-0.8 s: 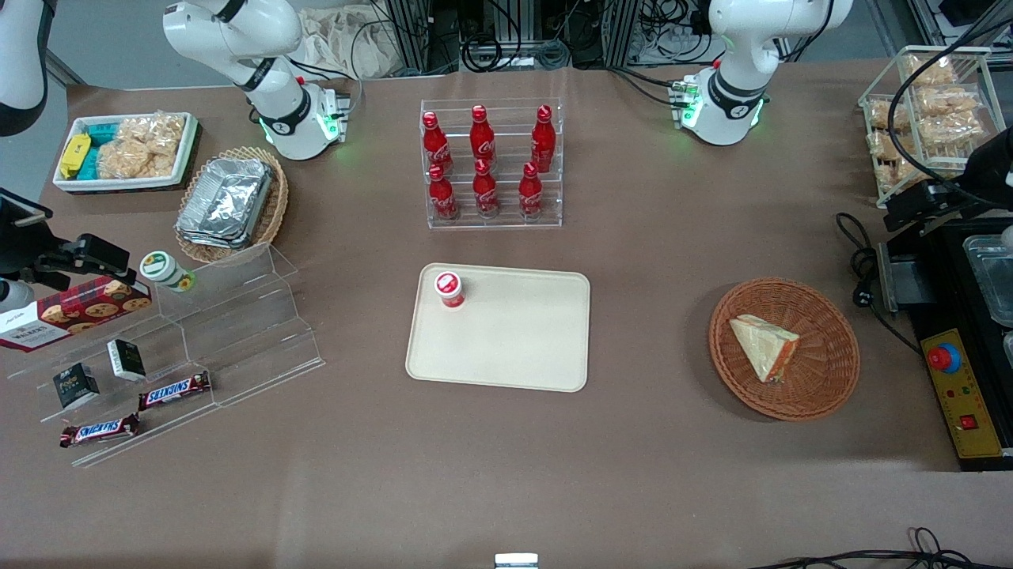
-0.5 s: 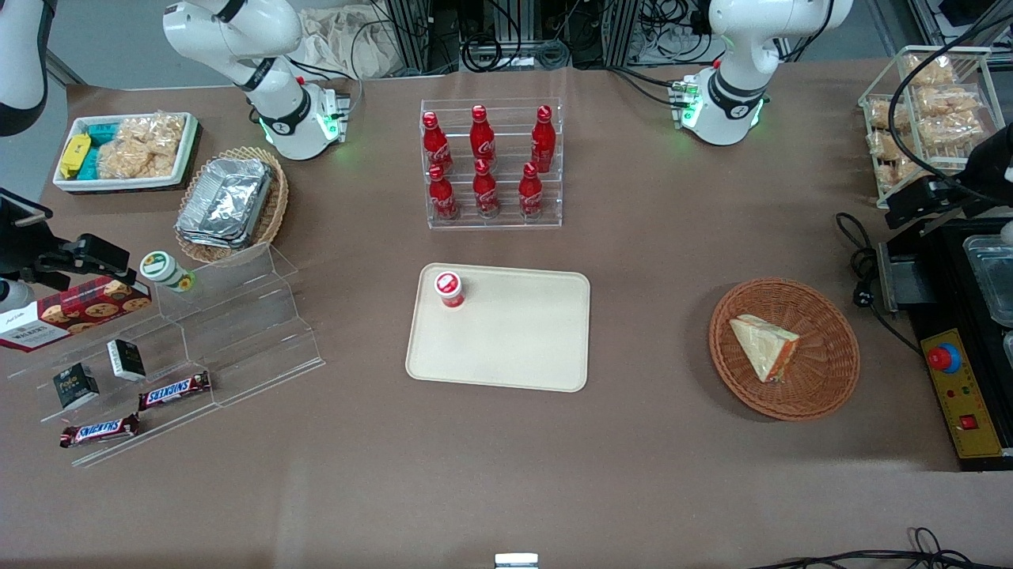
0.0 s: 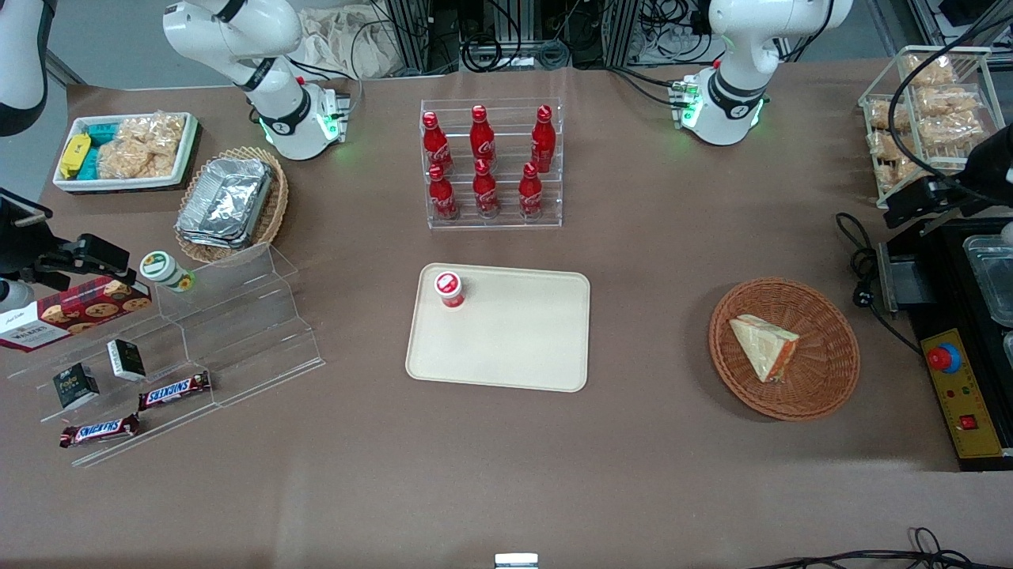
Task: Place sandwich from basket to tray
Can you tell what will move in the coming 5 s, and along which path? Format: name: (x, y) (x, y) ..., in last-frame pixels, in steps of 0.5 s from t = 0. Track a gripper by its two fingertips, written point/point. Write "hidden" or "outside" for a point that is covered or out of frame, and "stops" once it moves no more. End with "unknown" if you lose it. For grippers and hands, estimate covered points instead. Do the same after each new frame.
wrapped triangular sandwich: (765, 345) (765, 345) (765, 345) (765, 345) (763, 345) (773, 345) (814, 331) (856, 272) (747, 228) (632, 244) hidden
gripper: (893, 233)/(959, 222) (843, 292)/(897, 281) (801, 337)/(846, 324) (776, 365)/(815, 351) (765, 367)/(796, 355) (772, 368)/(780, 366) (833, 352)/(841, 350) (873, 293)/(883, 290) (764, 244)/(774, 241) (642, 262)/(651, 259) (572, 308)/(580, 306)

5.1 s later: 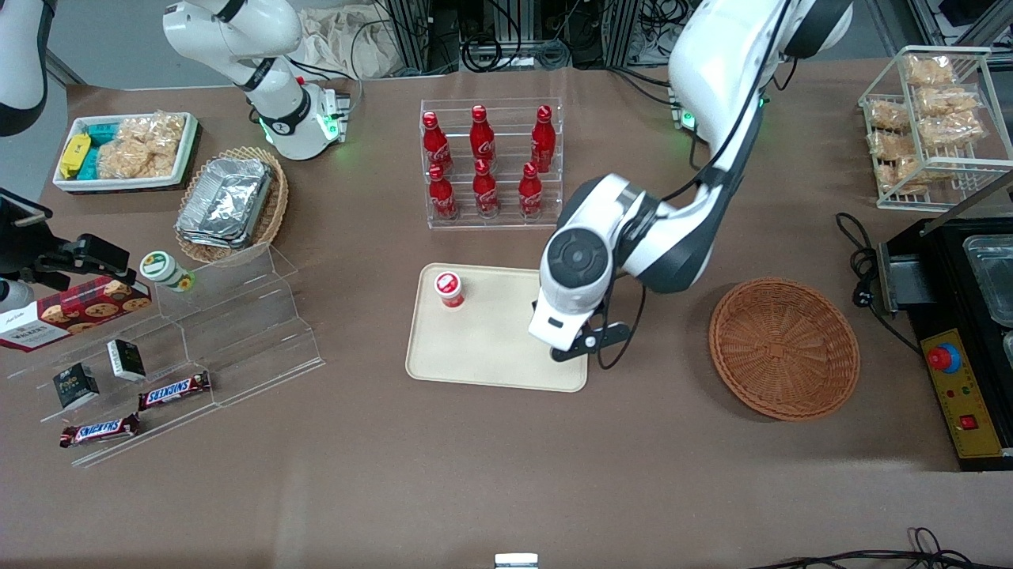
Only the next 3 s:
gripper: (567, 314)/(574, 311) (561, 334)/(569, 331) (553, 353)/(590, 334) (657, 340)/(701, 304) (788, 342)/(835, 306) (886, 302)/(947, 282) (891, 247)/(955, 238)

